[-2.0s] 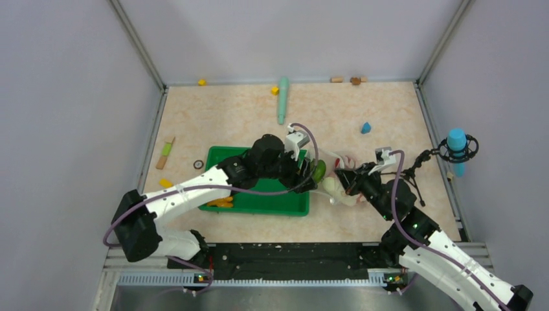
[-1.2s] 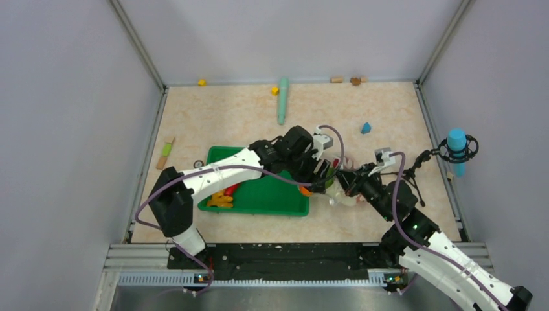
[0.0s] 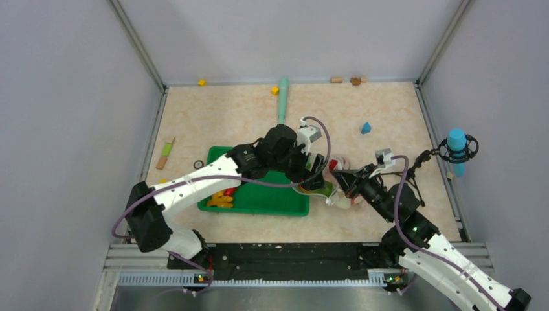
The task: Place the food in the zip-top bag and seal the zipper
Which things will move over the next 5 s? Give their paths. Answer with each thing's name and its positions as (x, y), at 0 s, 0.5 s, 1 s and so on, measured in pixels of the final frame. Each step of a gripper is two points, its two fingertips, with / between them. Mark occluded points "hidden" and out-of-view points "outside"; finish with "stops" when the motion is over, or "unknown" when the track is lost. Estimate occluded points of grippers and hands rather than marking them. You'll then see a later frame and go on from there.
red chili pepper: (240, 180) hidden (240, 180) (240, 180) (232, 176) (228, 175) (228, 175) (229, 175) (233, 174) (239, 161) (254, 147)
robot's left gripper: (308, 173)/(325, 185) (272, 162)/(296, 169) (229, 181)/(251, 170) (234, 187)/(249, 169) (233, 184)/(243, 165) (227, 180)/(238, 162) (216, 166)/(237, 156) (220, 180)/(235, 174) (228, 181)/(236, 178) (234, 171)/(239, 170) (251, 148)/(255, 148)

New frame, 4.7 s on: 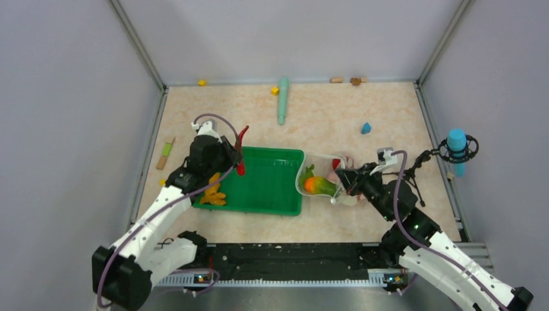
clear zip-top bag with red polka-dot print: (329, 178) (325, 178) (323, 185) (324, 189) (321, 189) (321, 188) (325, 185) (333, 177) (342, 175) stops
orange and green mango: (321, 186) (315, 182) (311, 191) (311, 191) (307, 191) (307, 190) (313, 187) (324, 180) (334, 176) stops
red chili pepper: (241, 150) (266, 144) (304, 145) (316, 165) (321, 171) (321, 177) (327, 176) (341, 170) (353, 168) stops
white radish with green leaves: (331, 188) (323, 188) (321, 194) (322, 199) (321, 200) (320, 200) (324, 195) (333, 188) (342, 184) stops
robot's left gripper: (238, 156)/(242, 154) (266, 145)/(269, 146) (302, 145)/(306, 148) (315, 162)/(317, 166) (319, 163)/(322, 168) (315, 161)/(322, 175) (290, 154)/(306, 170) (234, 169)/(257, 163) (209, 183)/(228, 167) (202, 189)/(221, 174) (204, 190)/(223, 177)
robot's right gripper: (336, 168)/(336, 168) (333, 166)/(333, 166) (328, 173)/(328, 173) (327, 173)/(327, 173) (326, 173)/(326, 173) (326, 173)/(326, 173) (330, 170)/(330, 170) (350, 161)/(350, 161) (354, 162)/(354, 162) stops

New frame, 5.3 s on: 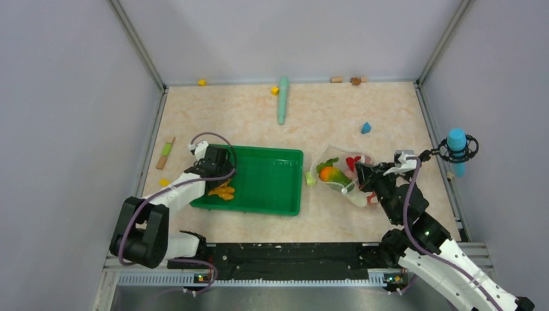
clear zip-top bag with red polka-dot print: (342, 175) (342, 174) (342, 174) (341, 174) (337, 173) (328, 173) (323, 175) (323, 180) (320, 186) stops
orange and green mango: (334, 175) (334, 174) (334, 174) (332, 174) (328, 173) (315, 173) (308, 175) (307, 180) (305, 187) (305, 191) (307, 193)
red chili pepper: (353, 168) (353, 167) (353, 167) (353, 166) (349, 166) (336, 166) (327, 167) (325, 170) (325, 175) (325, 178) (324, 180)
knobbly orange ginger root: (221, 186) (238, 178) (241, 185) (242, 185) (243, 186) (259, 175) (282, 170) (304, 171) (310, 182) (311, 188) (309, 189)
white radish with green leaves: (342, 183) (342, 182) (342, 182) (341, 182) (336, 181) (324, 183) (318, 185) (318, 190) (317, 196) (318, 200) (320, 202)
robot's left gripper: (215, 182)/(231, 172) (232, 174)/(244, 169) (234, 181)/(252, 177) (237, 181)/(253, 180) (239, 182)/(254, 179) (249, 169)/(263, 165) (278, 159)/(287, 164) (312, 165)/(314, 180) (321, 182)/(316, 197) (318, 187)/(313, 201) (318, 181)/(316, 195)
robot's right gripper: (356, 161)/(356, 161) (355, 161)/(355, 161) (354, 160)/(354, 160) (351, 160)/(351, 160) (343, 160)/(343, 160) (332, 163)/(332, 163) (328, 162)/(328, 162) (325, 165)/(325, 165) (323, 168)/(323, 168) (322, 171)/(322, 171) (321, 172)/(321, 172)

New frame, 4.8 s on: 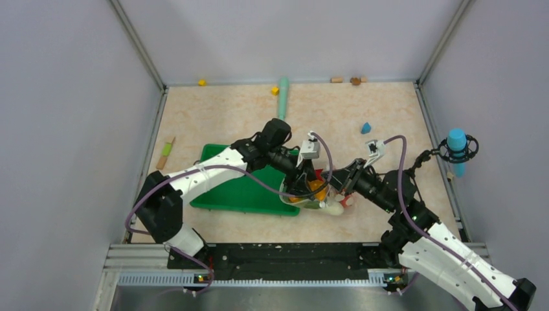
clear zip-top bag with red polka-dot print: (319, 190) (320, 190) (320, 190) (321, 190) (322, 187) (324, 184) (327, 185) (328, 186) (331, 185) stops
orange and green mango: (306, 193) (307, 193) (308, 193) (309, 194) (311, 192) (315, 186) (320, 180) (323, 179) stops
red chili pepper: (324, 180) (324, 180) (324, 180) (324, 180) (327, 178) (331, 180) (335, 188) (336, 190) (341, 188) stops
knobbly orange ginger root: (309, 190) (310, 188) (311, 187) (309, 188) (314, 182) (323, 180) (332, 189) (331, 188) (334, 182) stops
white radish with green leaves: (320, 202) (321, 203) (321, 204) (323, 204) (322, 200) (320, 194) (317, 189) (317, 190) (323, 194) stops
robot's left gripper: (318, 184)/(315, 197) (319, 175)/(318, 196) (304, 165)/(312, 186) (286, 167)/(302, 177) (299, 172)/(299, 172) (316, 149)/(316, 149) (342, 144)/(342, 144) (322, 149)/(337, 163) (285, 165)/(300, 179) (309, 198)/(323, 212) (319, 189)/(327, 195)
robot's right gripper: (321, 172)/(321, 172) (322, 172)/(322, 172) (325, 172)/(325, 172) (325, 175)/(325, 175) (328, 175)/(328, 175) (332, 179)/(332, 179) (316, 180)/(316, 180) (333, 174)/(333, 174) (332, 173)/(332, 173) stops

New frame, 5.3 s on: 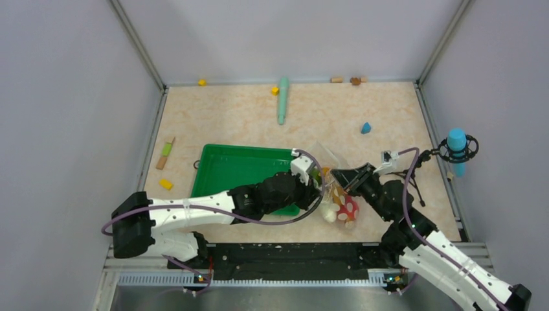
clear zip-top bag with red polka-dot print: (335, 188) (335, 191) (330, 199) (330, 202) (330, 198) (330, 198) (331, 196) (333, 192) stops
orange and green mango: (328, 180) (331, 182) (337, 187) (338, 193) (339, 188) (338, 189) (339, 187) (343, 185) stops
knobbly orange ginger root: (335, 184) (337, 185) (339, 195) (340, 202) (339, 201) (339, 201) (340, 200) (344, 196) stops
white radish with green leaves: (325, 196) (320, 193) (321, 193) (322, 194) (323, 190) (323, 190) (323, 189) (326, 185) (330, 185) stops
robot's left gripper: (320, 191)/(321, 191) (313, 192)/(314, 194) (314, 193)/(314, 195) (312, 189)/(312, 191) (310, 189)/(309, 191) (308, 190)/(307, 192) (306, 188)/(306, 190) (297, 157)/(307, 185) (293, 163)/(308, 184) (305, 172)/(310, 182) (311, 175)/(312, 179)
robot's right gripper: (333, 169)/(334, 169) (343, 150)/(363, 156) (333, 149)/(355, 147) (343, 161)/(366, 158) (355, 166)/(377, 169) (357, 169)/(370, 172) (370, 167)/(370, 167) (383, 165)/(383, 165) (382, 167)/(382, 167) stops

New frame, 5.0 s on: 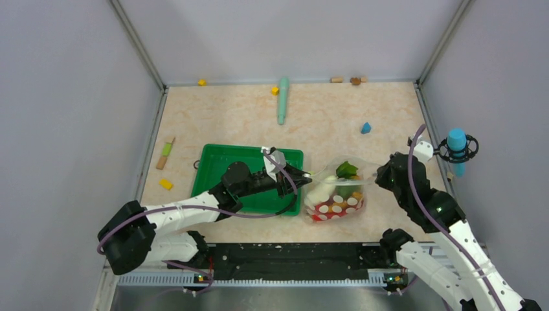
clear zip-top bag with red polka-dot print: (337, 191) (337, 191) (337, 191) (337, 191) (336, 192) (335, 192) (332, 193) (330, 196) stops
white radish with green leaves: (330, 185) (330, 185) (330, 185) (330, 185) (329, 185) (328, 185) (326, 186) (322, 190) stops
robot's left gripper: (311, 175)/(312, 179) (310, 178)/(312, 184) (308, 178)/(311, 187) (306, 178)/(309, 187) (310, 182)/(311, 186) stops
robot's right gripper: (380, 168)/(380, 168) (379, 168)/(379, 168) (379, 168)/(379, 168) (378, 168)/(378, 168) (376, 169)/(376, 169) (375, 168)/(375, 168) (348, 156)/(362, 153) (319, 182)/(322, 162) (304, 187)/(304, 172) stops

